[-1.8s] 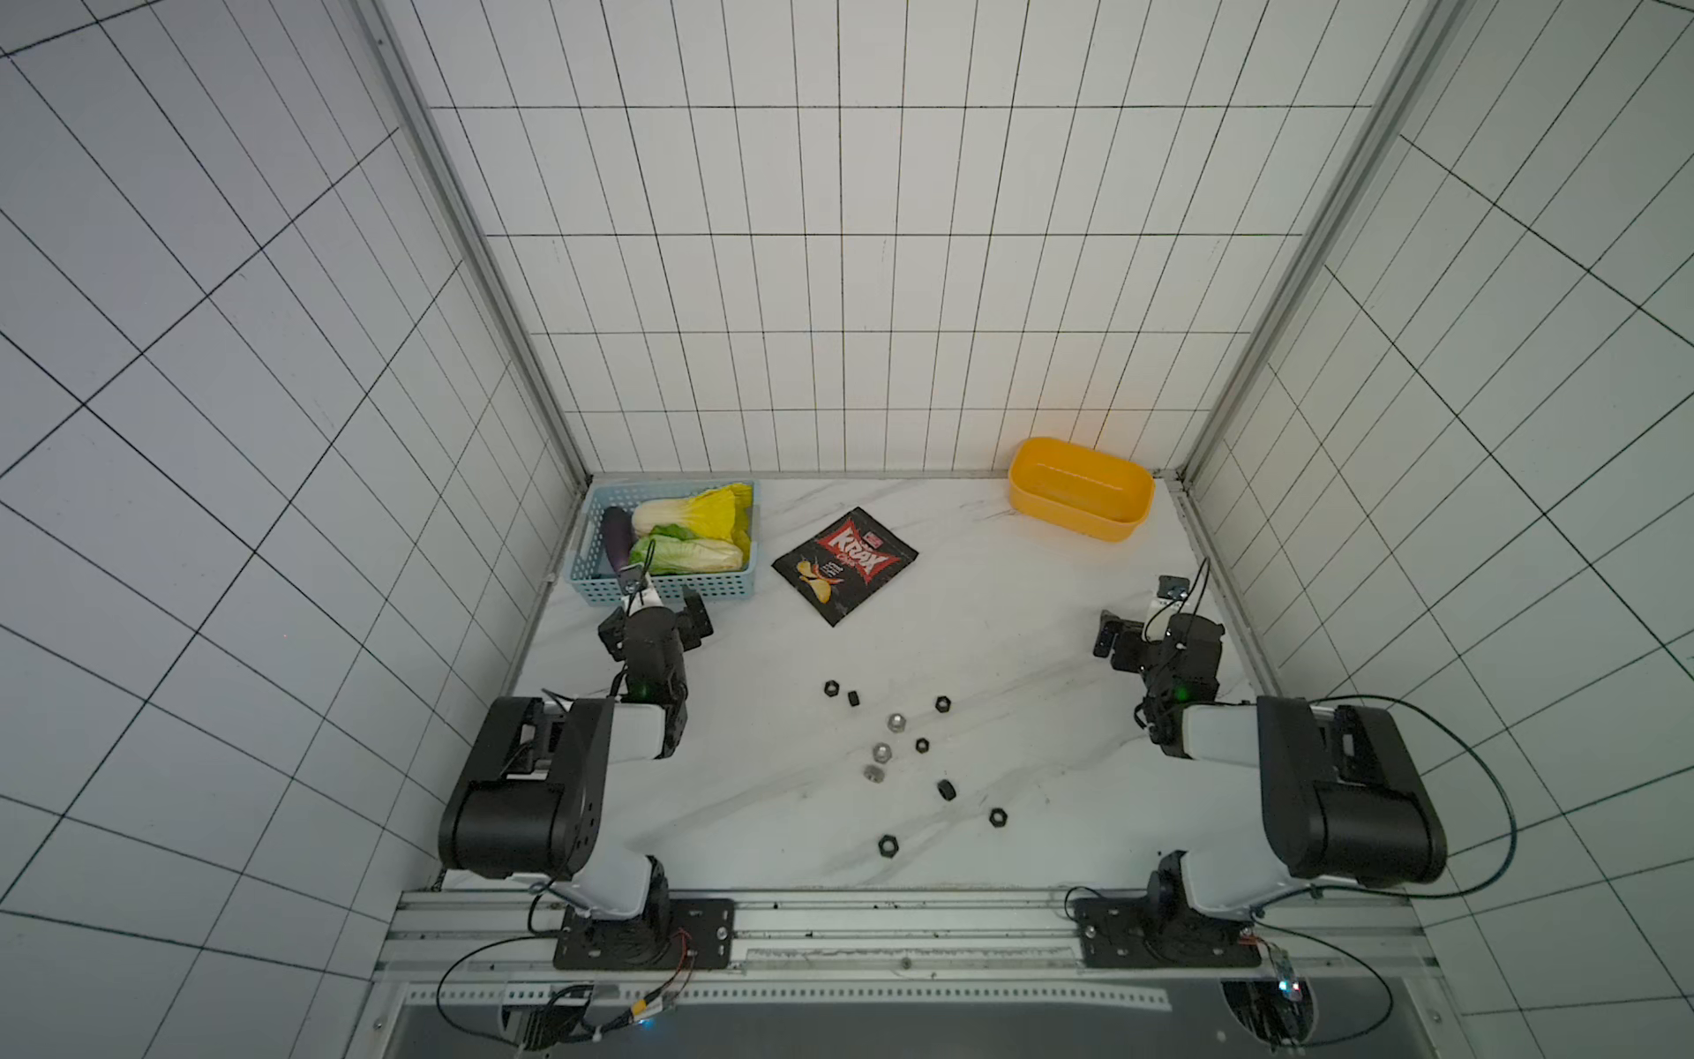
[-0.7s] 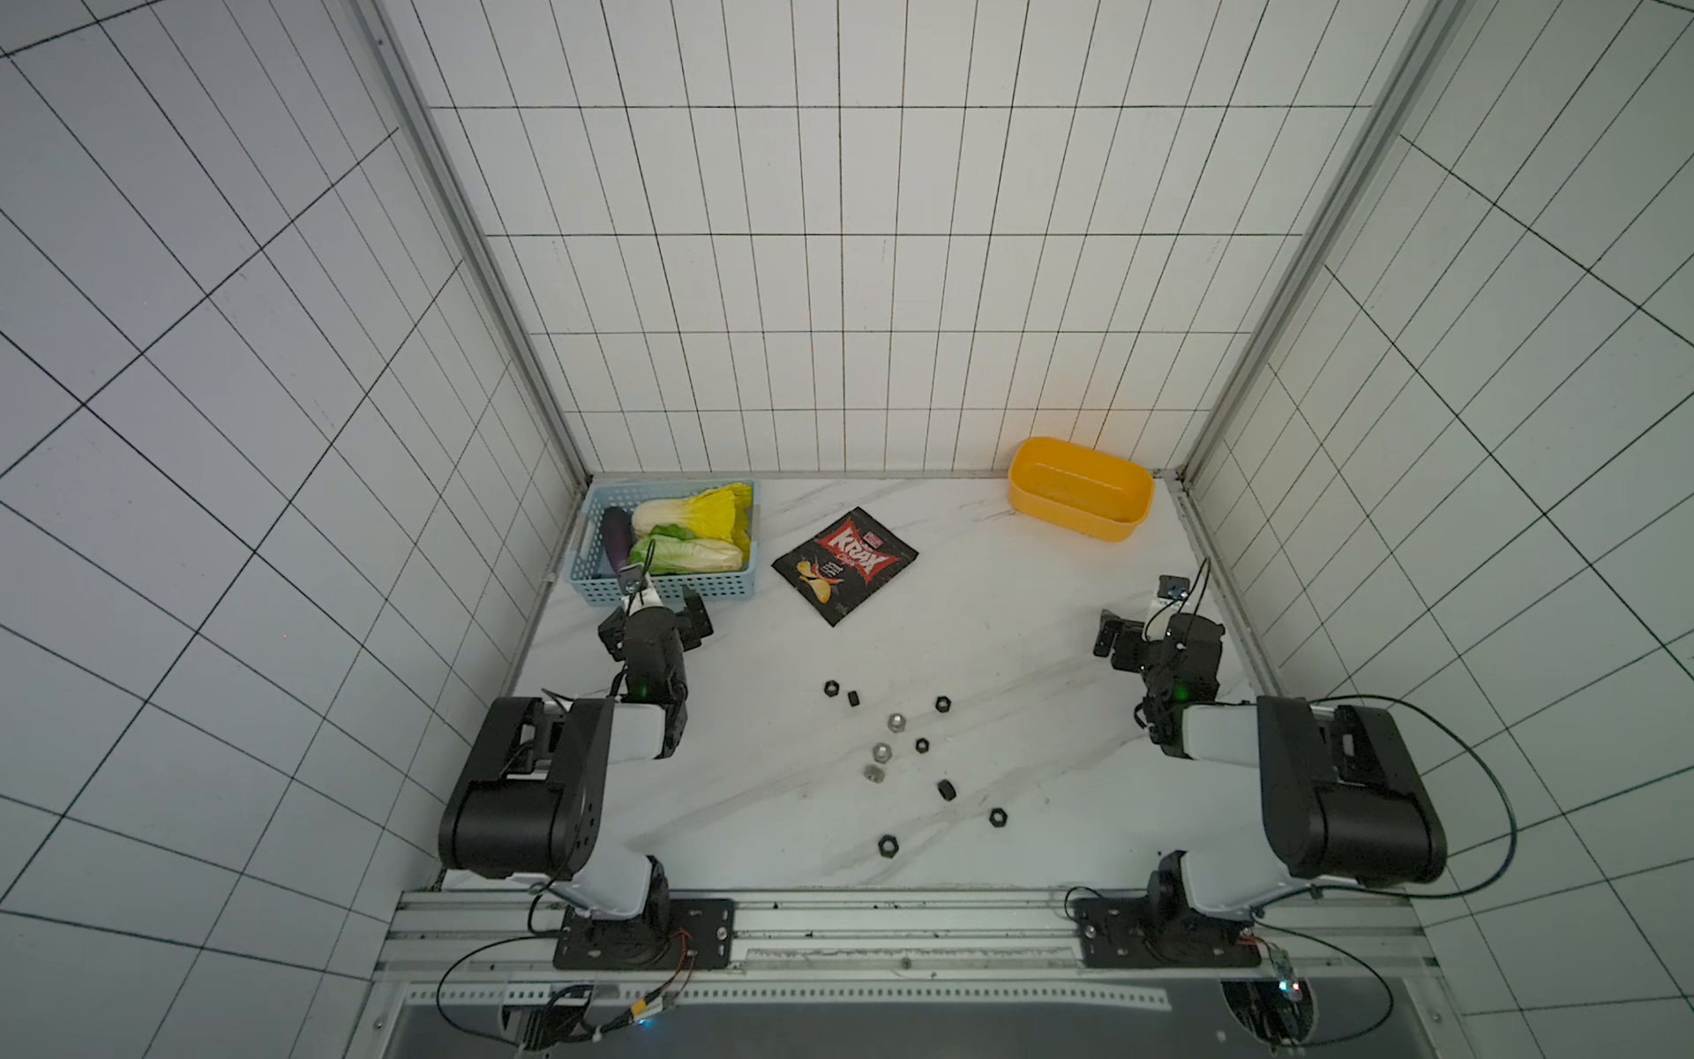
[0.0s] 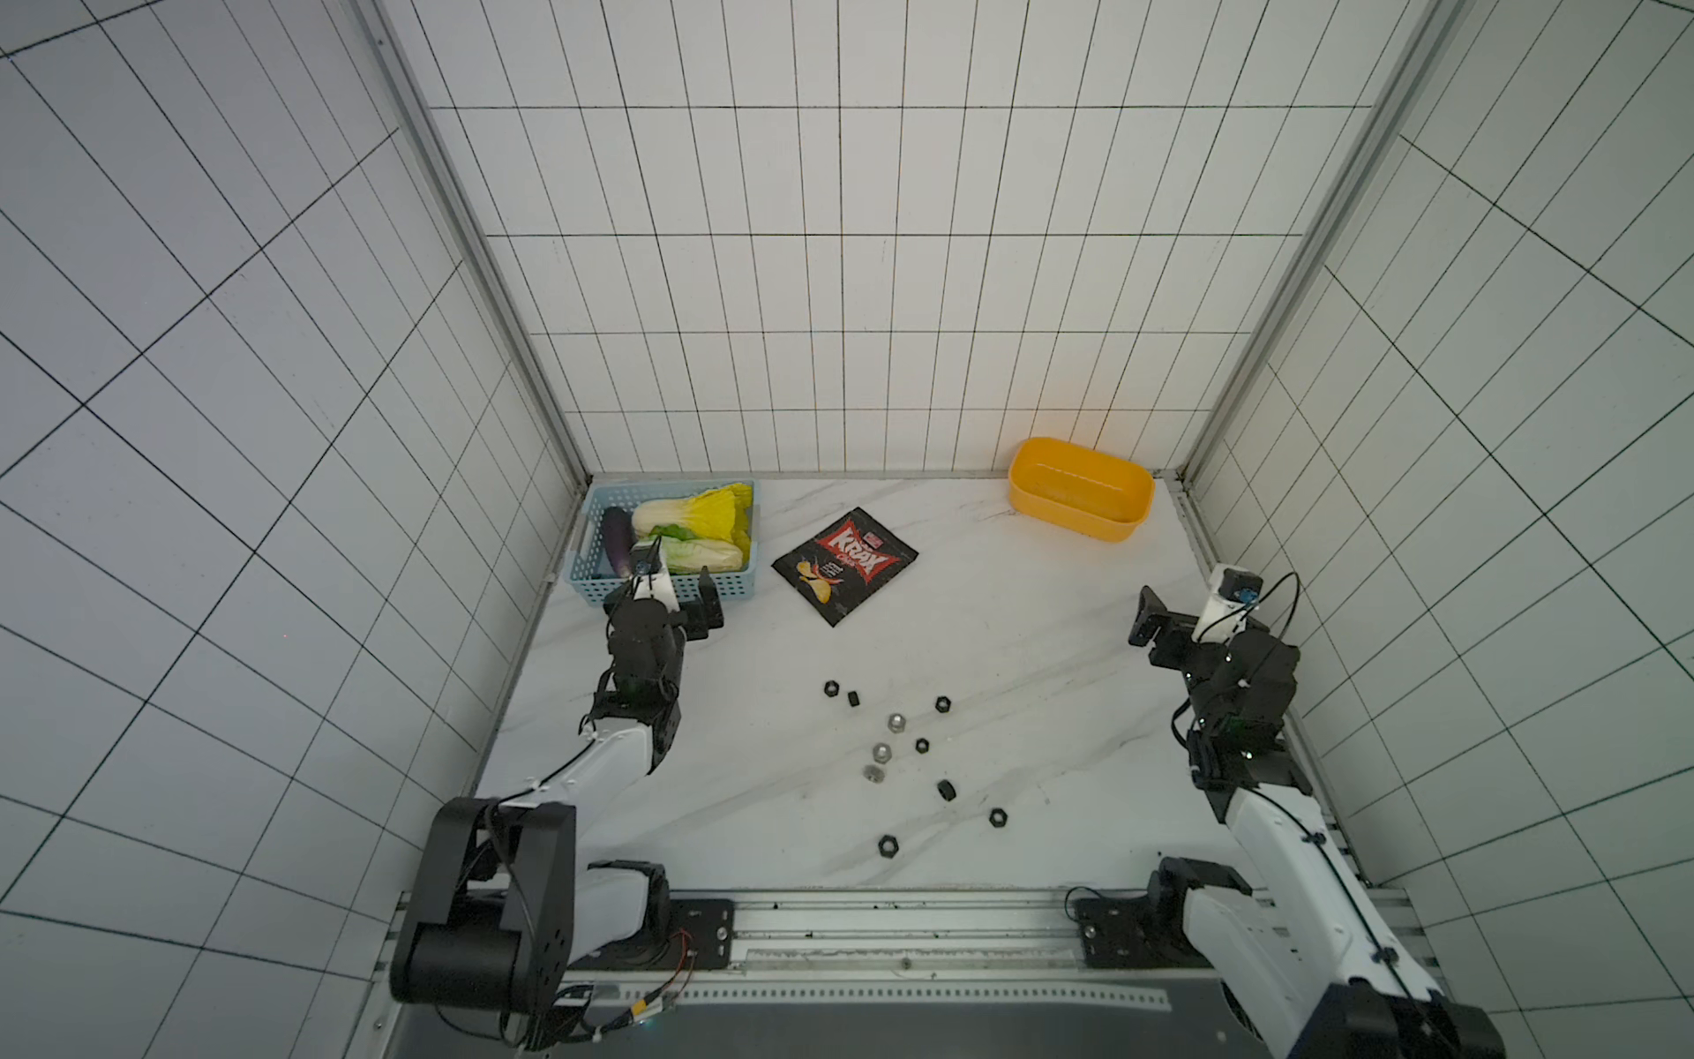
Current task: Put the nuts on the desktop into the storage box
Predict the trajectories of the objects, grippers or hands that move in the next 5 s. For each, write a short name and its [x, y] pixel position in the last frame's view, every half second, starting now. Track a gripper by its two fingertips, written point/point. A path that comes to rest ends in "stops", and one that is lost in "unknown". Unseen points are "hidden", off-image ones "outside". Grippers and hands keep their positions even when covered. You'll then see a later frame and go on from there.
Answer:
yellow storage box: [1080, 490] [1080, 490] [1080, 490] [1080, 490] [1080, 490] [1082, 490] [1087, 491] [1099, 494] [1056, 524] [1007, 576] [968, 616]
robot's left gripper: [635, 579]/[702, 570] [685, 570]/[747, 591] [689, 616]/[747, 642] [691, 621]/[748, 646] [693, 627]/[750, 653] [693, 629]/[750, 655] [693, 631]/[750, 656] [699, 632]/[754, 659] [706, 635]/[760, 664] stops
robot's right gripper: [1147, 587]/[1221, 602] [1167, 588]/[1235, 623] [1139, 546]/[1196, 583] [1138, 512]/[1183, 548] [1138, 475]/[1176, 504] [1138, 503]/[1160, 519] [1147, 515]/[1151, 518] [1165, 510]/[1170, 513] [1125, 543]/[1130, 545] [1073, 586]/[1079, 587] [1039, 619]/[1044, 620]

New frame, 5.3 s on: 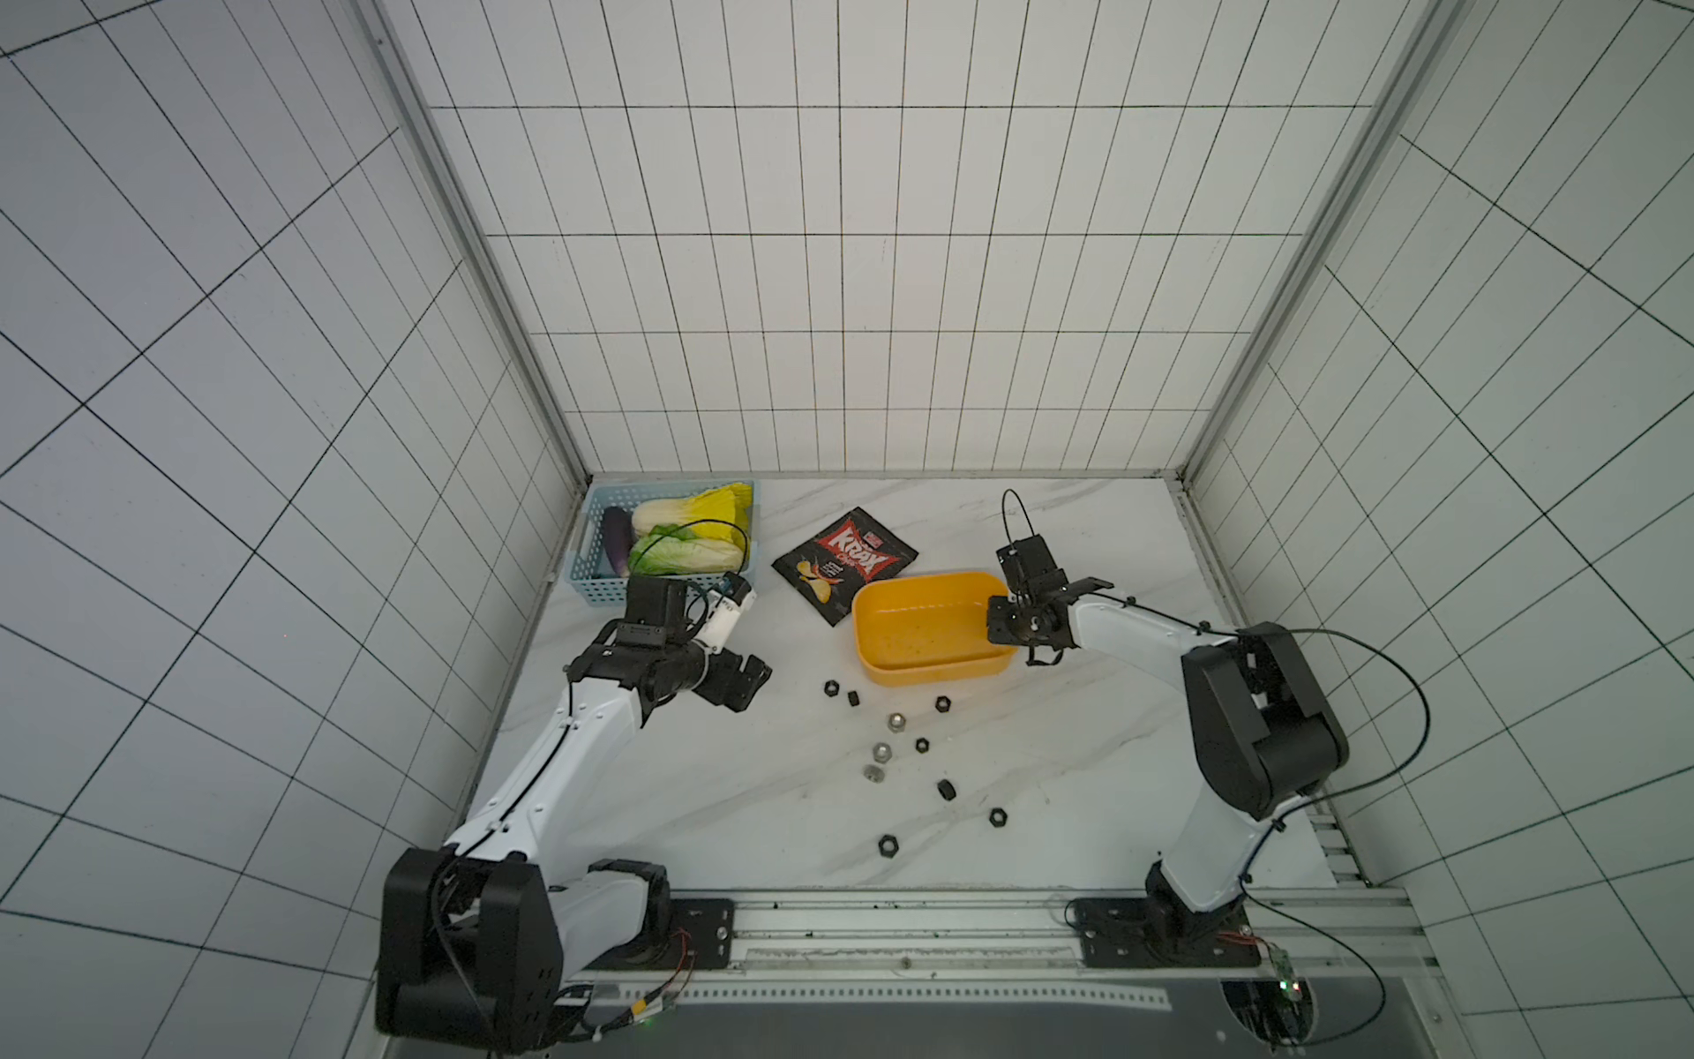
robot's left gripper: [715, 643]/[767, 673] [717, 644]/[768, 674] [719, 656]/[768, 688] [718, 668]/[765, 706] [744, 664]/[783, 718] [785, 683]/[815, 744] [816, 693]/[837, 757] [809, 705]/[832, 766] stops
robot's right gripper: [1004, 625]/[1009, 625] [975, 627]/[989, 628] [986, 611]/[1016, 616] [1013, 683]/[1082, 689] [1020, 774]/[1092, 782] [1005, 801]/[1077, 816] [1001, 815]/[1063, 822] [983, 807]/[1026, 809] [984, 811]/[1011, 812] stops

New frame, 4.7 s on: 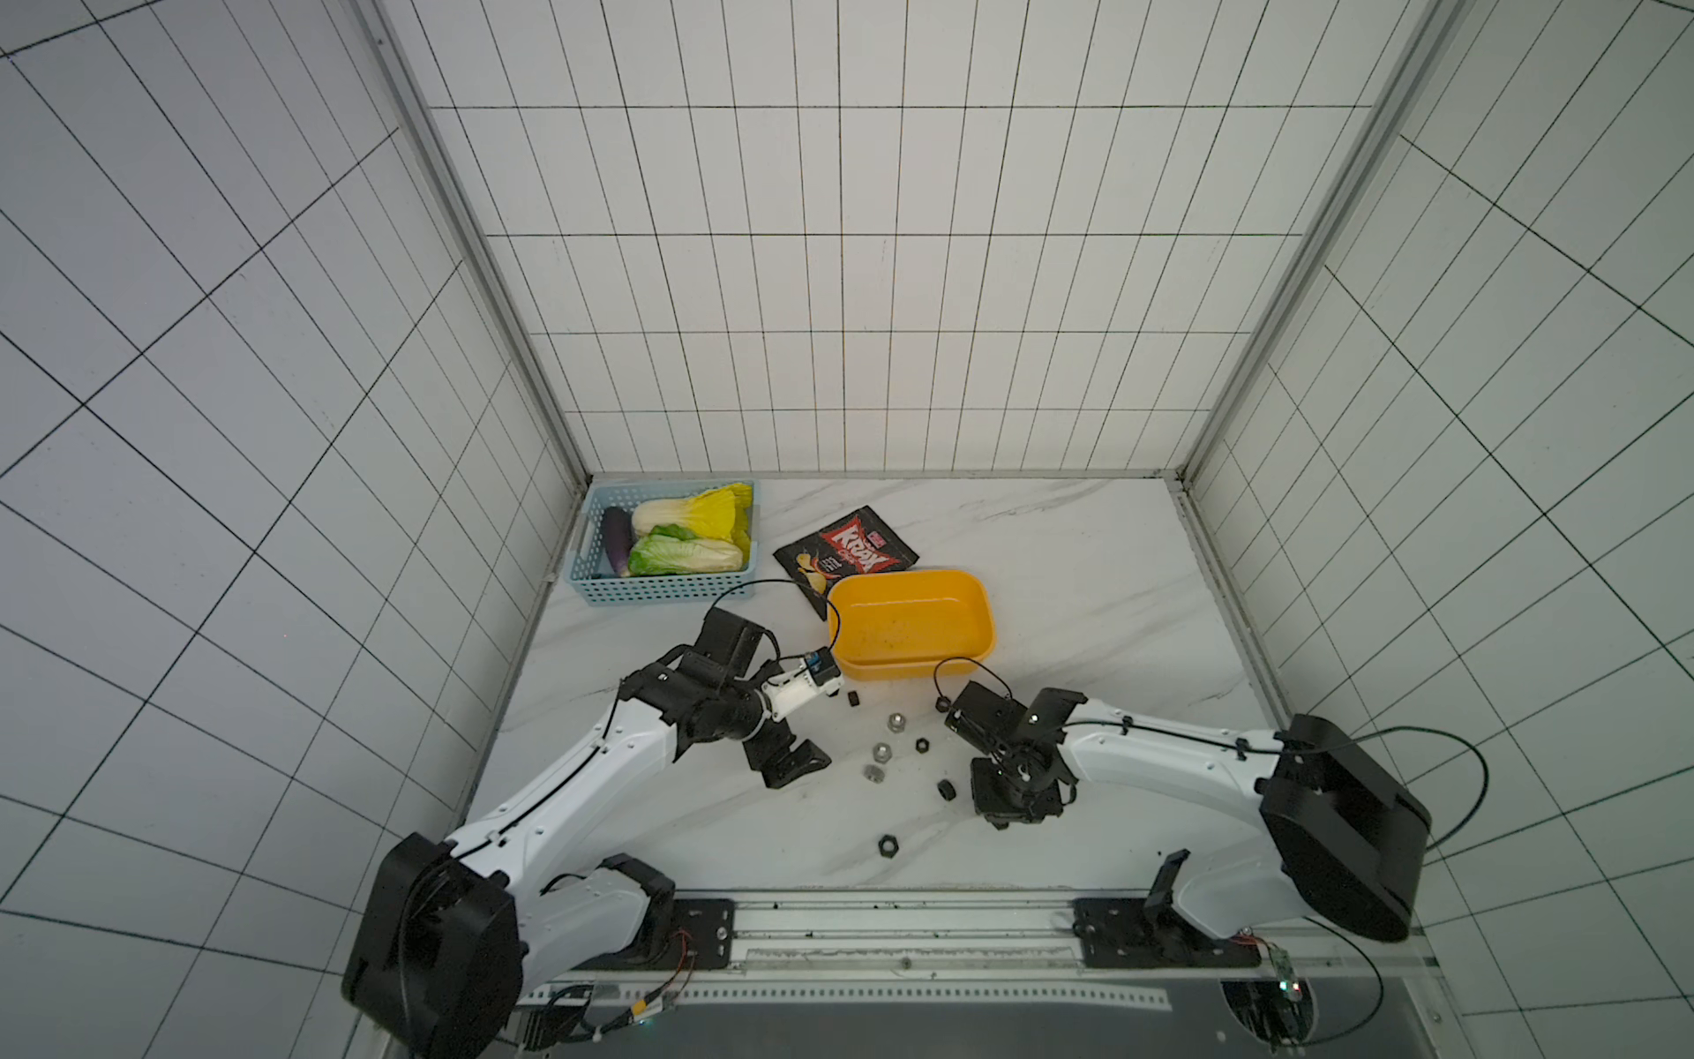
black nut: [1000, 818] [1006, 823] [1007, 823] [1008, 823] hidden hidden hidden hidden [944, 621] stops
robot's right gripper: [990, 816]/[1007, 817] [992, 822]/[1024, 824] [993, 827]/[1024, 829] [1003, 827]/[1020, 828] [987, 754]/[1004, 753] [959, 659]/[975, 658] [953, 616]/[968, 615] [943, 621]/[956, 620] [934, 620]/[959, 618] [936, 568]/[994, 568] [1010, 663]/[1082, 661]

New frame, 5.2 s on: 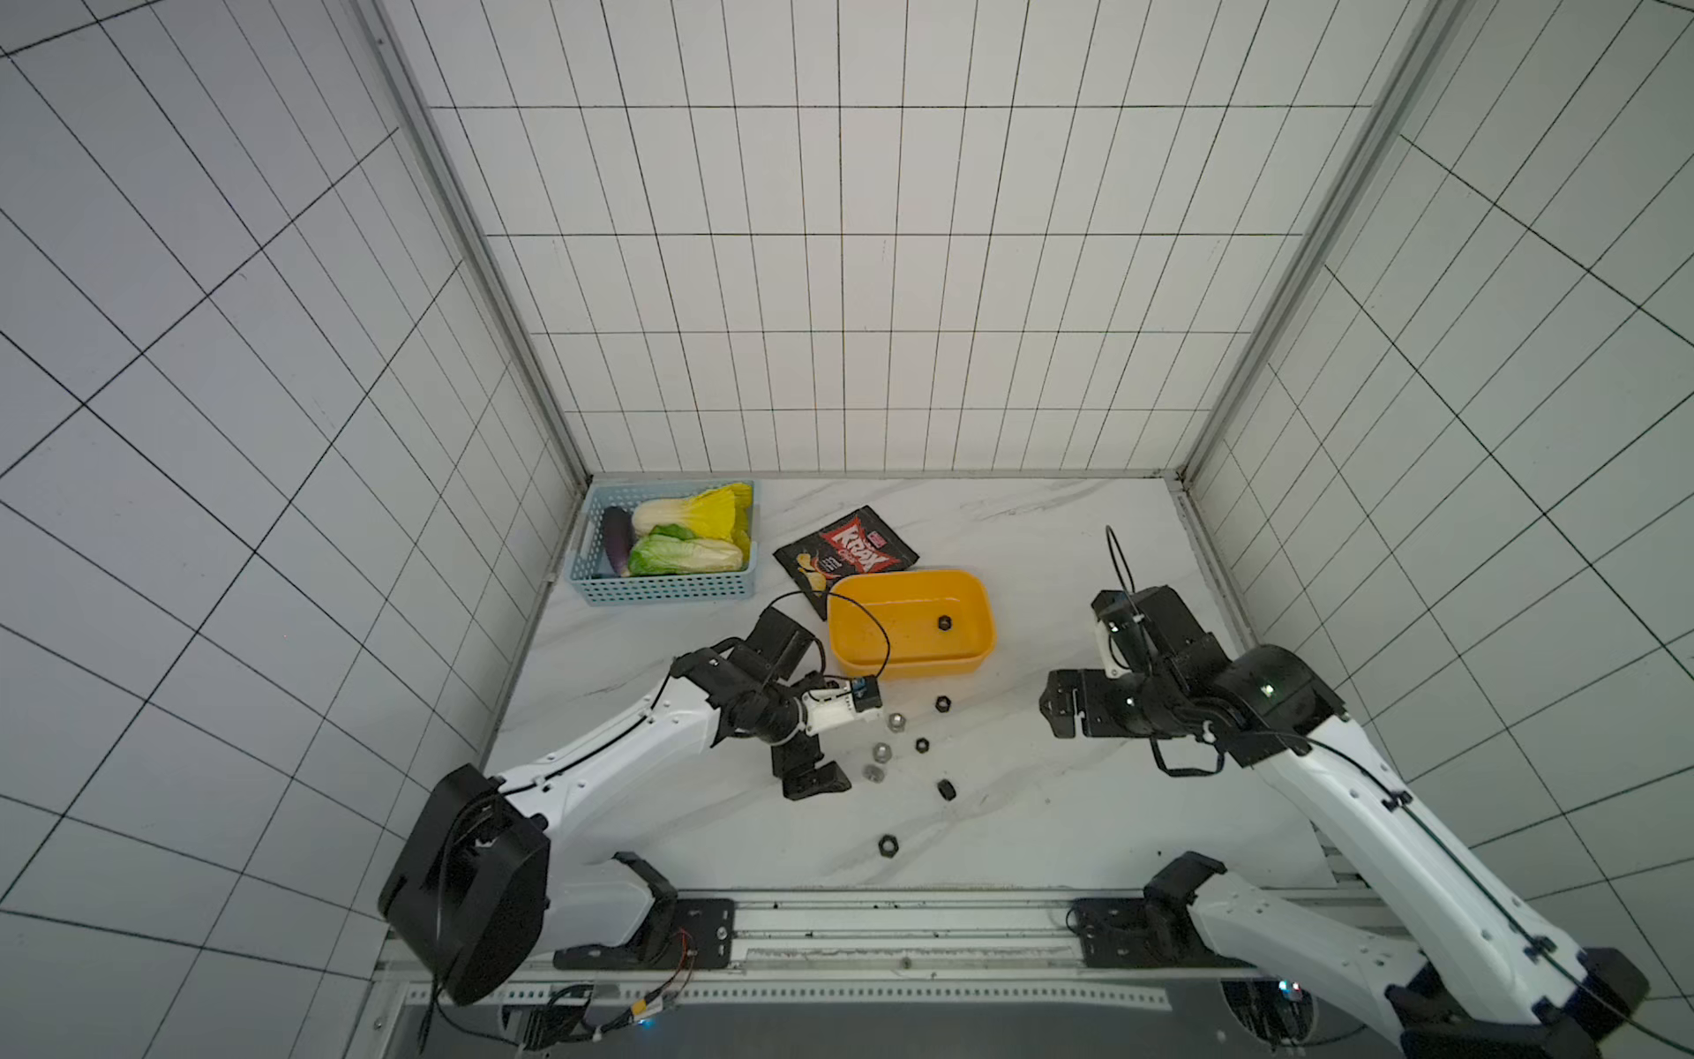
robot's left gripper: [835, 720]/[846, 787] [870, 739]/[870, 803] [886, 754]/[881, 802] [880, 760]/[875, 802] [875, 771]/[873, 791] [871, 778]/[870, 788] [862, 734]/[863, 744] [866, 673]/[867, 683] [862, 613]/[865, 621] stops
robot's right gripper: [1043, 706]/[1118, 707] [1075, 784]/[1153, 792] [1071, 799]/[1147, 809] [1064, 796]/[1139, 806] [1058, 794]/[1131, 805] [1046, 795]/[1117, 805] [1028, 786]/[1090, 791] stops

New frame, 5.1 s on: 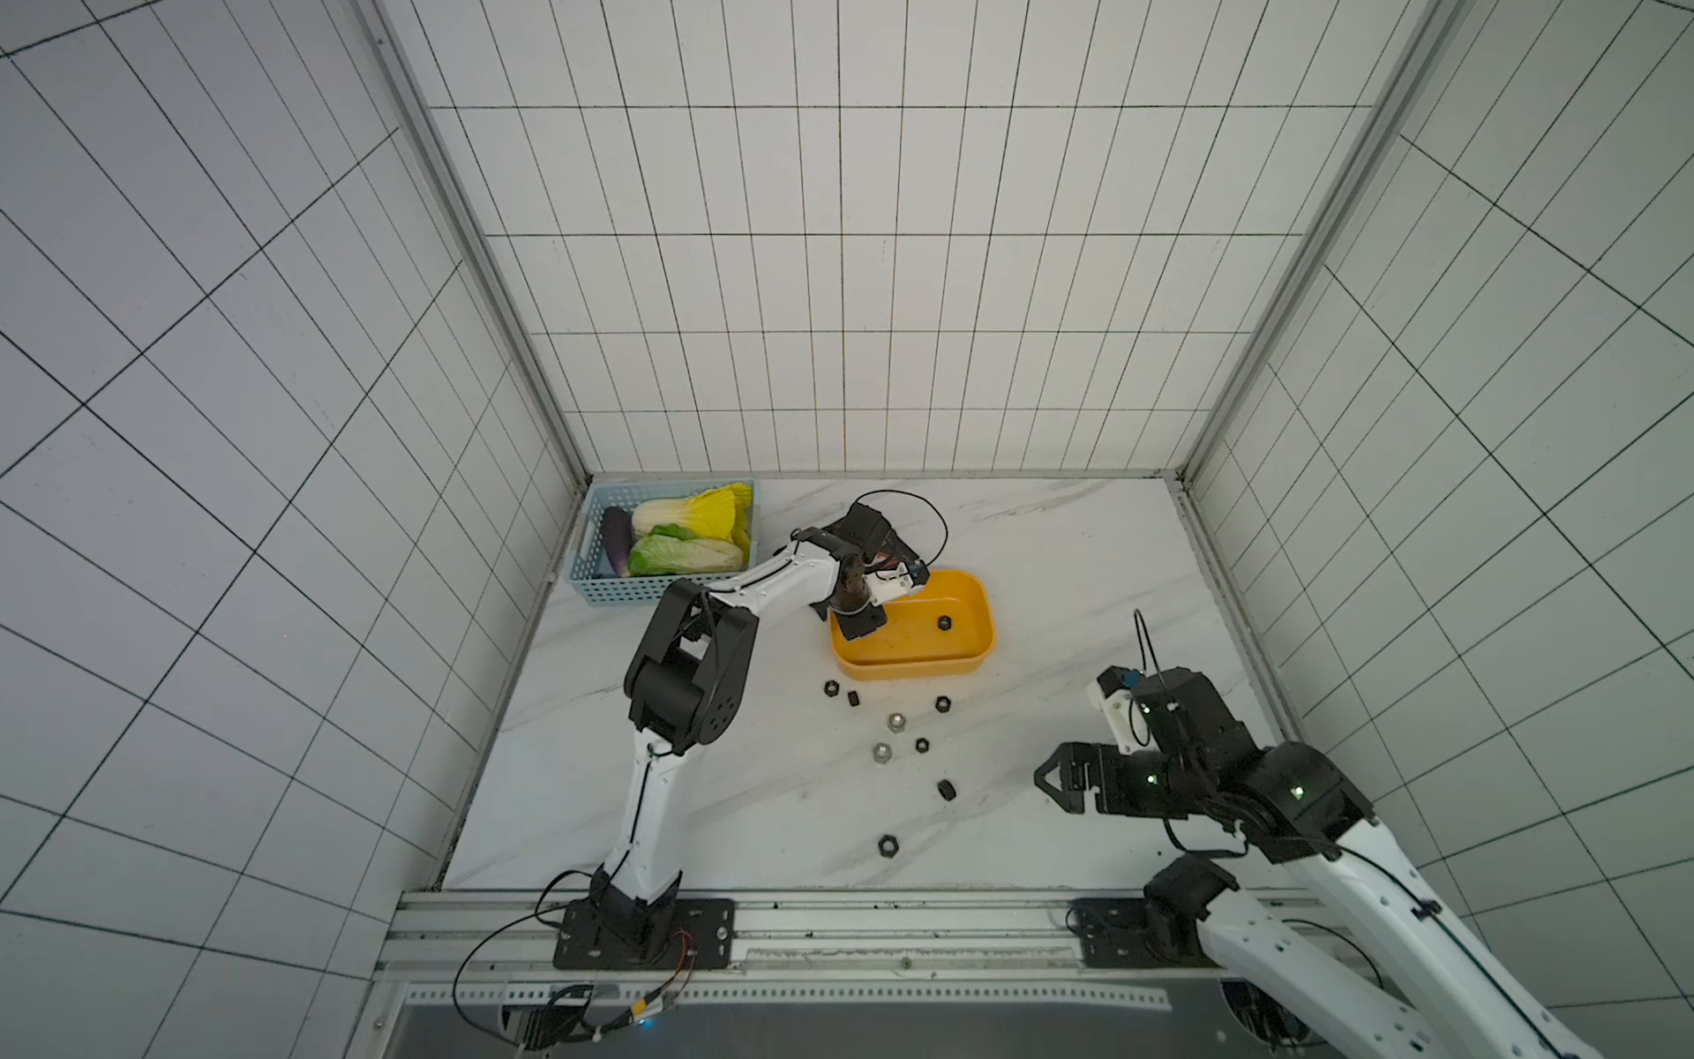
robot's left gripper: [867, 617]/[870, 624] [864, 605]/[872, 625] [858, 559]/[874, 592] [765, 549]/[812, 594] [720, 608]/[768, 649] [716, 674]/[759, 722] stops
robot's right gripper: [1035, 779]/[1098, 784] [1035, 778]/[1099, 784] [1036, 778]/[1099, 784] [1048, 774]/[1118, 787] [1046, 774]/[1115, 788] [986, 755]/[1048, 750] [958, 771]/[1013, 753] [935, 783]/[983, 762] [930, 785]/[967, 769] [932, 791]/[962, 778] [941, 795]/[955, 789]

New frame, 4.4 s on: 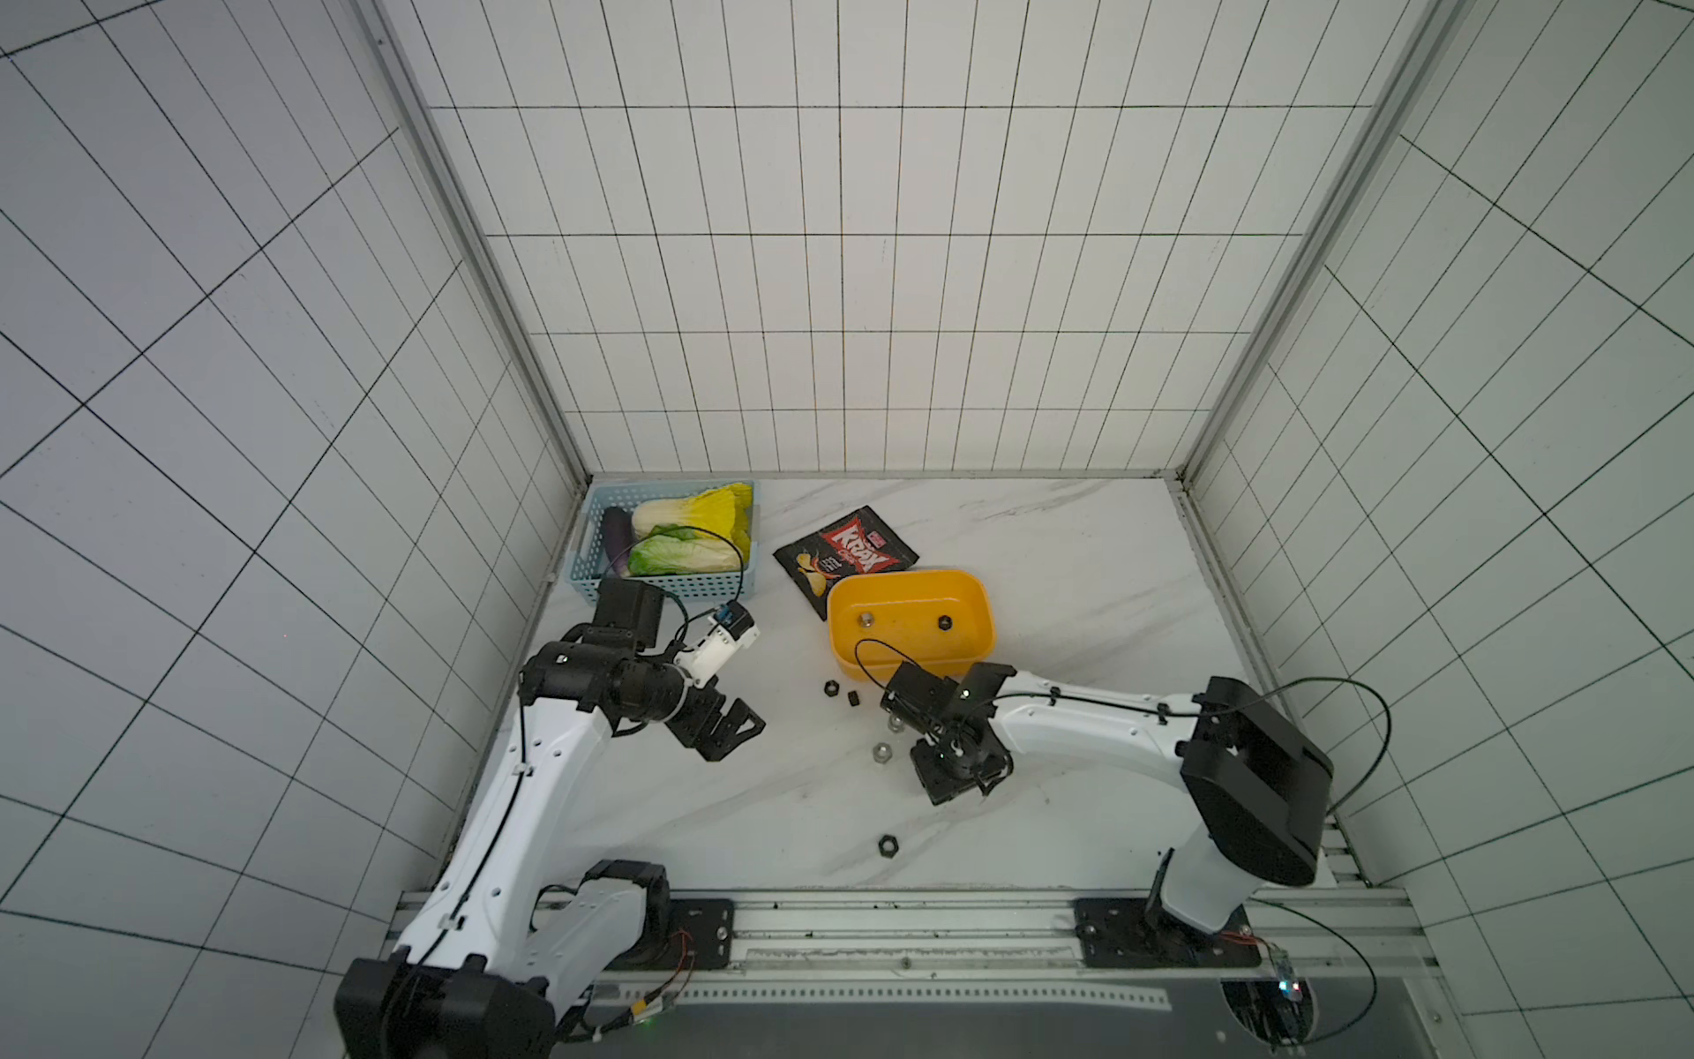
robot's right gripper: [932, 790]/[963, 776] [939, 795]/[957, 787] [946, 797]/[957, 792] [935, 763]/[946, 759] [925, 691]/[936, 687] [941, 629]/[953, 626] [945, 596]/[956, 594] [934, 586]/[944, 585] [925, 601]/[935, 600] [920, 593]/[934, 593] [918, 584]/[939, 583]

